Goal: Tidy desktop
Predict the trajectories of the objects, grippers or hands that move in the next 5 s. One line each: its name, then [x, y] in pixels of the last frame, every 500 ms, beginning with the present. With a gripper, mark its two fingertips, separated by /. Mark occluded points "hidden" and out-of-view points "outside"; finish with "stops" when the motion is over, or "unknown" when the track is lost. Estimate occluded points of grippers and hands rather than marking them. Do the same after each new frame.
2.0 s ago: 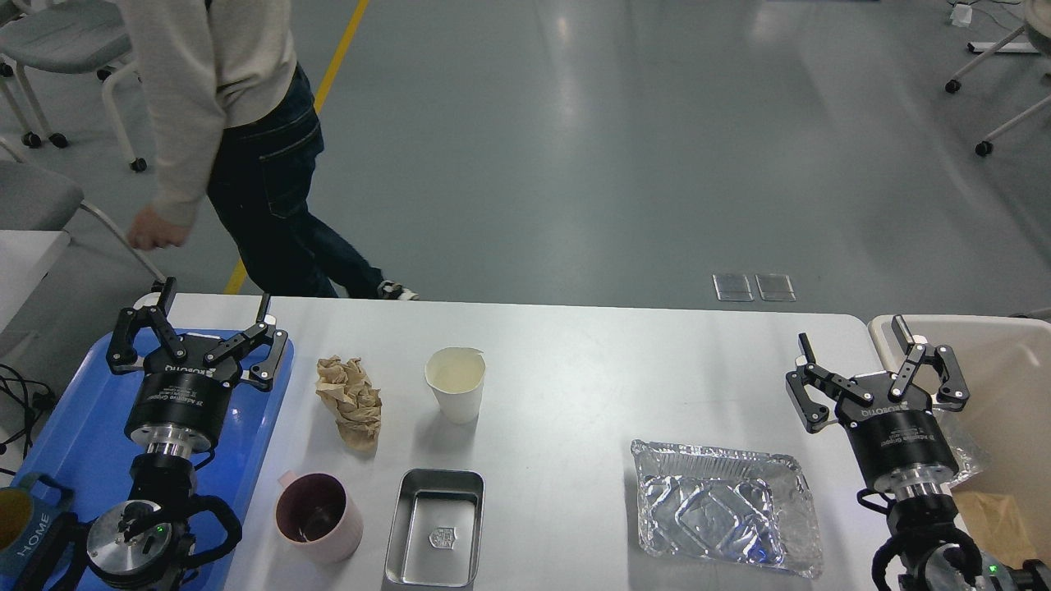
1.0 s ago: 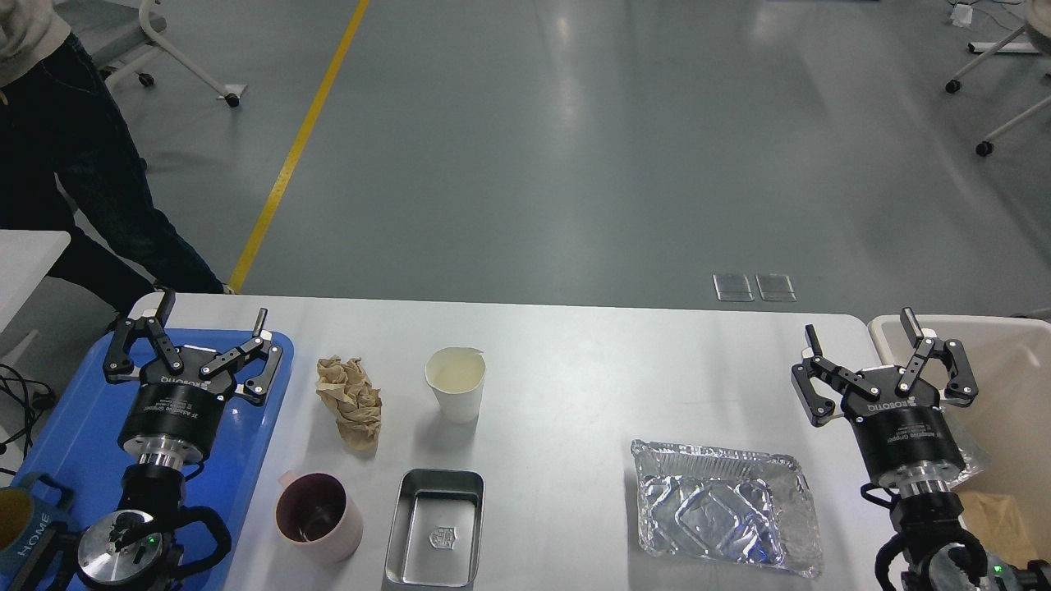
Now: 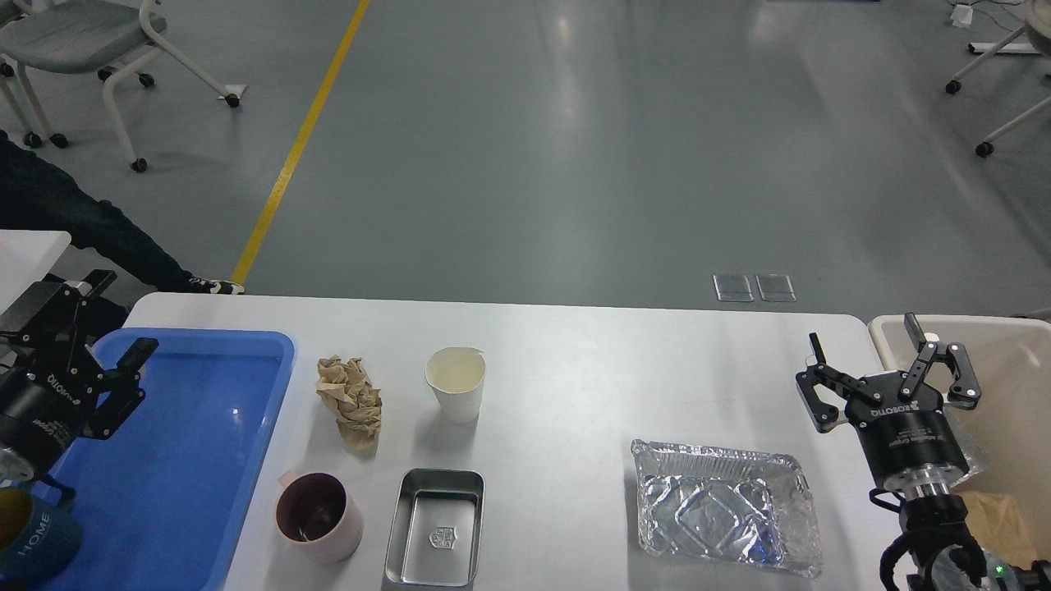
pink mug: [319, 515] [319, 515] [319, 515] [319, 515] [319, 515] [319, 515] [319, 515] [322, 515] [317, 524] [256, 464] [142, 431]
robot's left gripper: [111, 270]/[152, 332] [67, 232]/[68, 299] [58, 258]/[39, 322] [138, 348]/[104, 401] [238, 413]/[195, 452] [276, 464]/[227, 499] [310, 489]/[261, 512] [297, 515]/[296, 515] [277, 509]/[277, 509] [224, 444]/[224, 444] [77, 411]/[77, 411]
robot's right gripper: [902, 306]/[815, 324] [900, 310]/[814, 330] [897, 315]/[812, 335] [890, 310]/[806, 336] [890, 313]/[806, 339] [889, 313]/[805, 338] [893, 313]/[809, 339] [895, 317]/[811, 342] [893, 325]/[810, 349] stops

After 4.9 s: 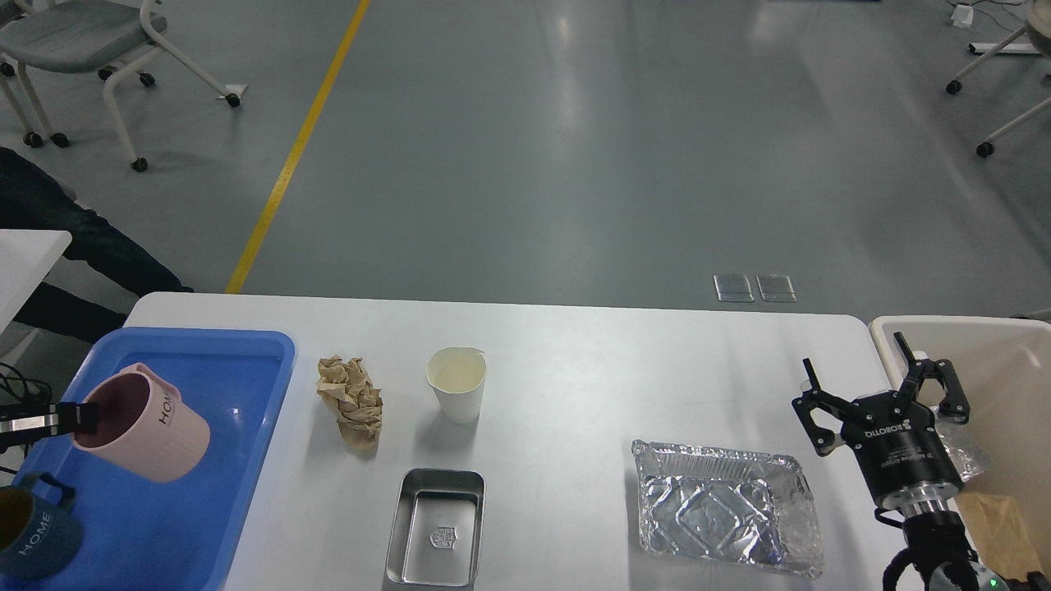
pink mug: [143, 424] [138, 466] [145, 505] [145, 512] [145, 514] [145, 514] [145, 514] [145, 514] [145, 514] hidden [145, 514]
robot's left gripper: [90, 403]/[90, 403] [84, 456]/[84, 456] [94, 489]/[94, 489] [125, 485]/[55, 500] [134, 467]/[64, 482] [136, 302]/[75, 326] [162, 276]/[105, 300] [204, 263]/[152, 288] [308, 366]/[260, 387] [389, 464]/[339, 481] [430, 489]/[388, 498]

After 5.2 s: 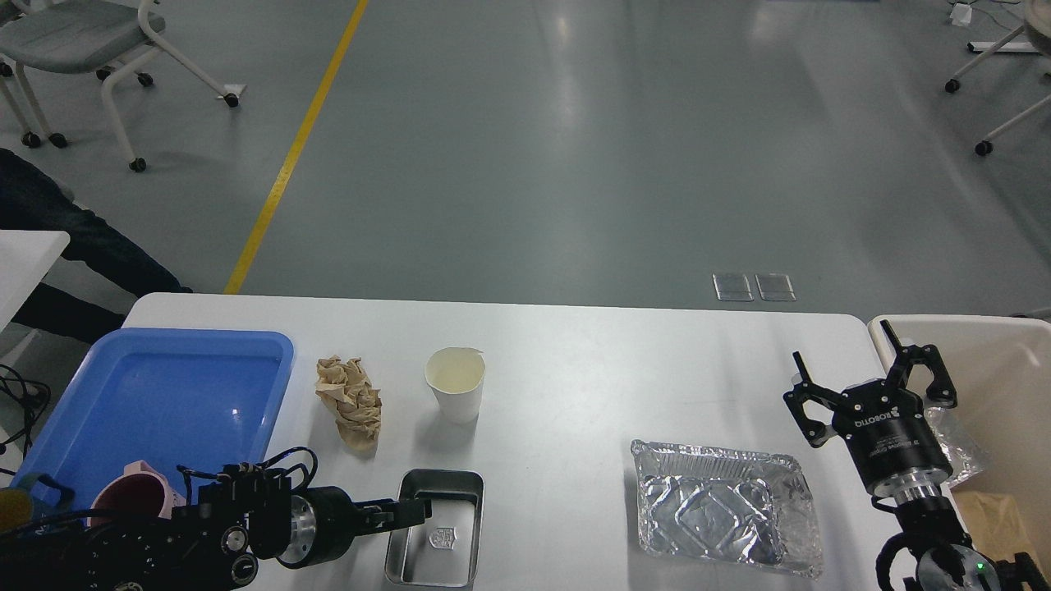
small steel tray: [435, 530] [434, 529] [432, 470] [315, 417] [180, 369] [143, 361] [147, 361] [185, 382] [212, 392] stops
robot's left gripper: [423, 500]/[397, 503] [412, 502]/[411, 502] [410, 455]/[410, 455] [315, 380]/[315, 380] [145, 346]/[144, 347] [74, 346]/[72, 347] [118, 362]/[116, 363] [130, 390]/[127, 392] [179, 367]/[127, 406] [148, 314]/[114, 366] [138, 187]/[131, 252]
robot's right gripper: [878, 315]/[799, 344] [875, 309]/[796, 339] [873, 309]/[795, 339] [864, 304]/[786, 335] [851, 302]/[775, 335] stops

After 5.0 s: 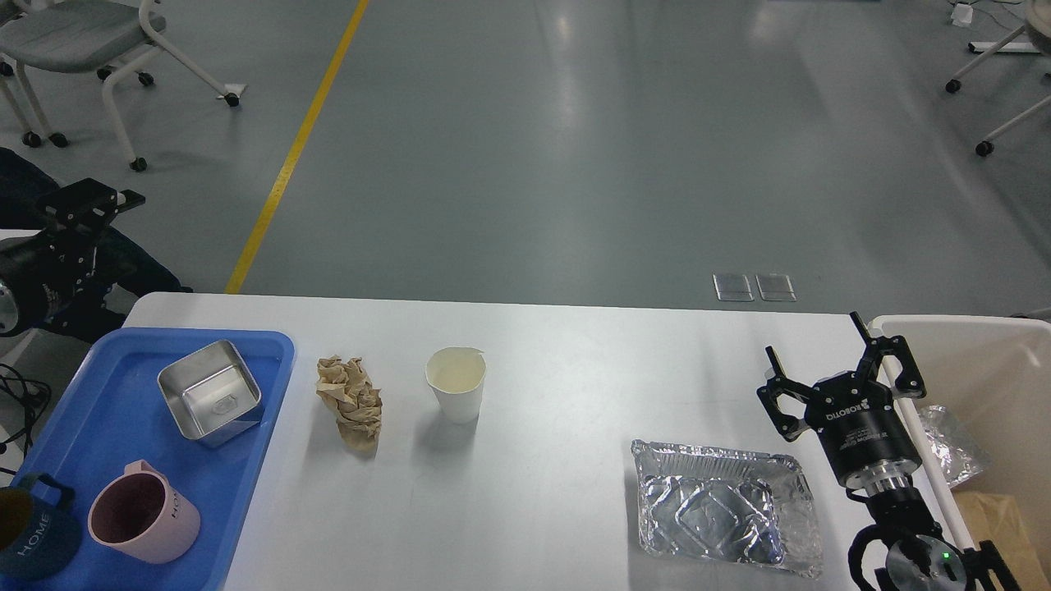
robot's left gripper: [133, 195]/[124, 260] [211, 143]/[223, 215] [214, 160]/[272, 221] [156, 244]/[227, 285] [128, 233]/[203, 270] [150, 235]/[224, 270] [146, 247]/[220, 282] [155, 256]/[227, 291] [158, 261]/[230, 296] [159, 260]/[230, 295] [178, 263]/[246, 299]
robot's right gripper: [848, 305]/[772, 336] [851, 306]/[775, 337] [849, 306]/[774, 338] [890, 289]/[822, 334] [897, 281]/[879, 342] [991, 323]/[1049, 361] [977, 385]/outside [926, 452]/[998, 449] [814, 486]/[872, 487] [788, 479]/[843, 488] [763, 499]/[816, 509]

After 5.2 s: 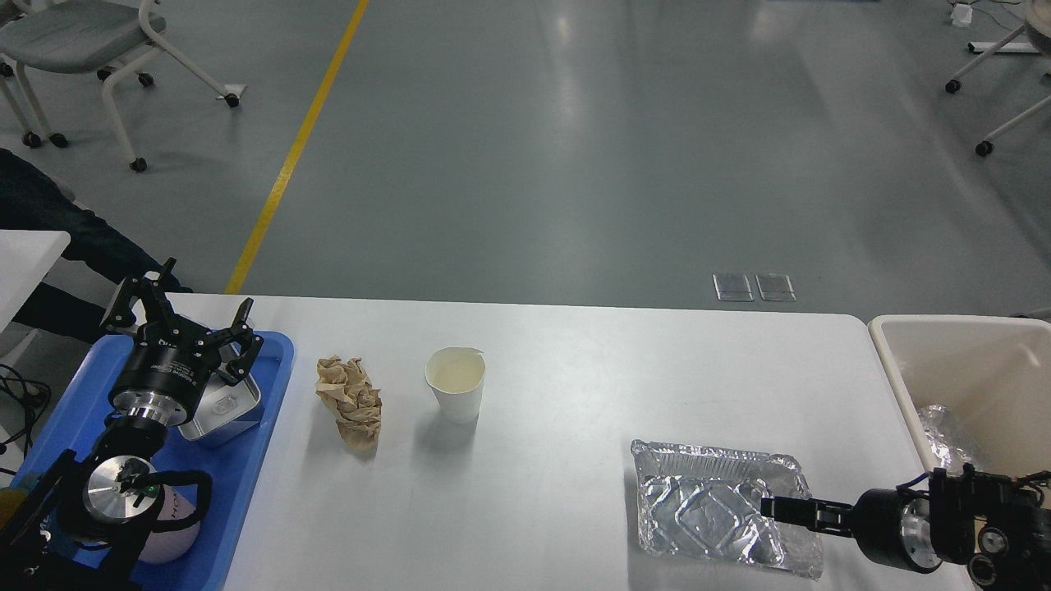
aluminium foil tray: [726, 507] [687, 502] [675, 499] [673, 502] [691, 494] [725, 474] [765, 422] [746, 386] [648, 384] [588, 377] [560, 371]
robot's left gripper: [178, 263]/[246, 300] [182, 268]/[249, 305] [183, 269]/[250, 306] [183, 270]/[250, 307] [184, 271]/[251, 308] [189, 272]/[255, 310] [202, 278]/[267, 316] [213, 281]/[278, 317] [231, 284]/[292, 322] [230, 286]/[292, 323] [259, 265]/[321, 307]
robot's right gripper: [763, 498]/[789, 502] [746, 497]/[746, 497] [744, 493]/[744, 493] [740, 497]/[740, 497] [752, 495]/[752, 495] [796, 469]/[796, 469] [860, 423]/[860, 423] [825, 394]/[825, 394] [728, 384]/[728, 384] [637, 362]/[637, 362] [634, 360]/[634, 360]

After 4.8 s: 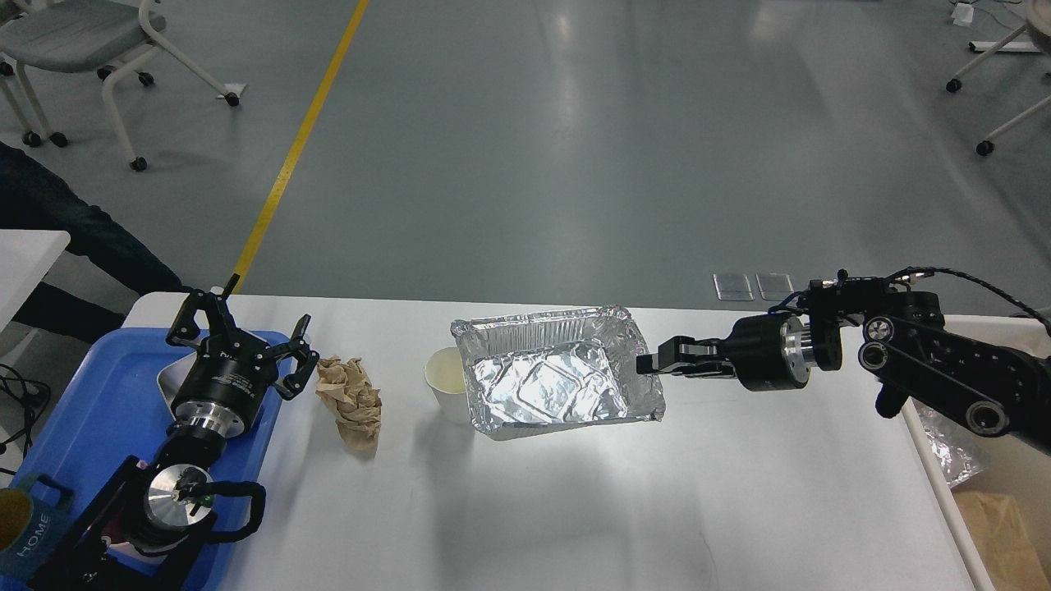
aluminium foil tray: [558, 371] [563, 371] [572, 374] [577, 373] [575, 373] [579, 374] [583, 377] stops
white paper cup: [457, 384] [457, 384] [457, 384] [457, 384] [457, 384] [457, 384] [457, 384] [451, 387] [439, 394] [456, 362] [369, 289]
robot's left gripper: [244, 278]/[307, 315] [227, 281]/[262, 338] [98, 282]/[98, 343] [44, 272]/[16, 329] [143, 280]/[102, 320] [289, 279]/[242, 303] [400, 328]/[352, 339] [431, 350]/[393, 358] [428, 380]/[420, 381] [450, 363]/[450, 363] [283, 276]/[283, 276]
robot's right gripper: [629, 361]/[629, 361] [633, 360]/[633, 360] [636, 364]/[636, 364] [647, 362]/[647, 362] [645, 362]/[645, 362] [650, 365]/[650, 365] [653, 368]/[653, 368] stops

